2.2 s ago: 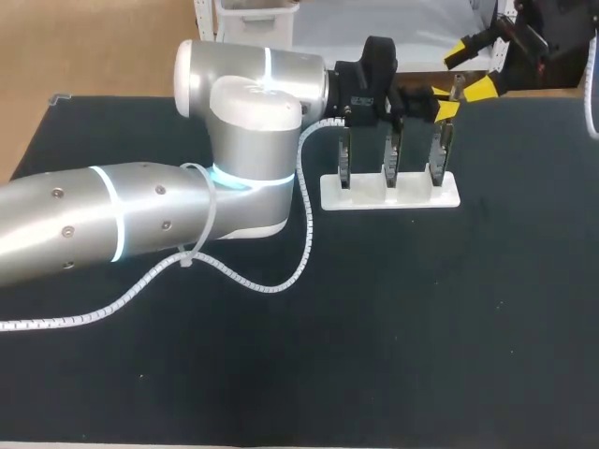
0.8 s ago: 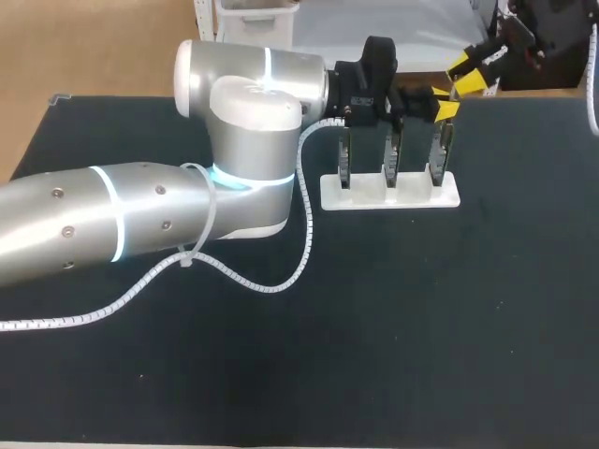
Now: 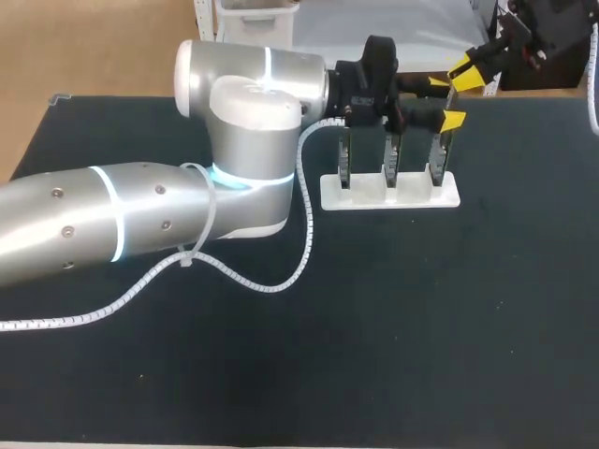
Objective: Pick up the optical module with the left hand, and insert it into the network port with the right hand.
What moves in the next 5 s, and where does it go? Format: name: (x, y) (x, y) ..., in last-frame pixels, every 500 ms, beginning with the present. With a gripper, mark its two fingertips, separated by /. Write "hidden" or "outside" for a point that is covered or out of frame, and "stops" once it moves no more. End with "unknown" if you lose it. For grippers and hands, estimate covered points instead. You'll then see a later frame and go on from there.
robot's left gripper: (449, 94)/(460, 118) (442, 92)/(453, 130) (435, 105)/(447, 139) (433, 110)/(443, 146) (431, 116)/(442, 150) (431, 119)/(441, 152) stops

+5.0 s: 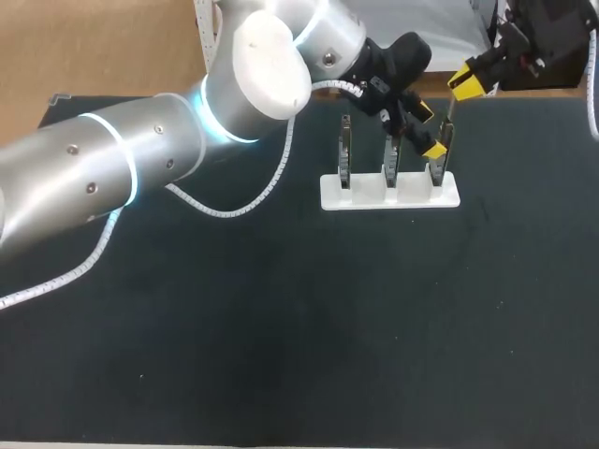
small silver optical module: (451, 108) (449, 109) (448, 111) (448, 113) (448, 114) (448, 115) (448, 115) (448, 115) (448, 115) (448, 116) (448, 123)
robot's right gripper: (454, 95)/(451, 91) (452, 97)/(450, 92) (450, 97)/(447, 92) (451, 98)/(448, 93) (451, 101)/(449, 96) (450, 105)/(448, 100) (454, 103)/(444, 84) (464, 92)/(452, 69) (453, 84)/(453, 83) (451, 88)/(450, 88) (450, 98)/(450, 98)

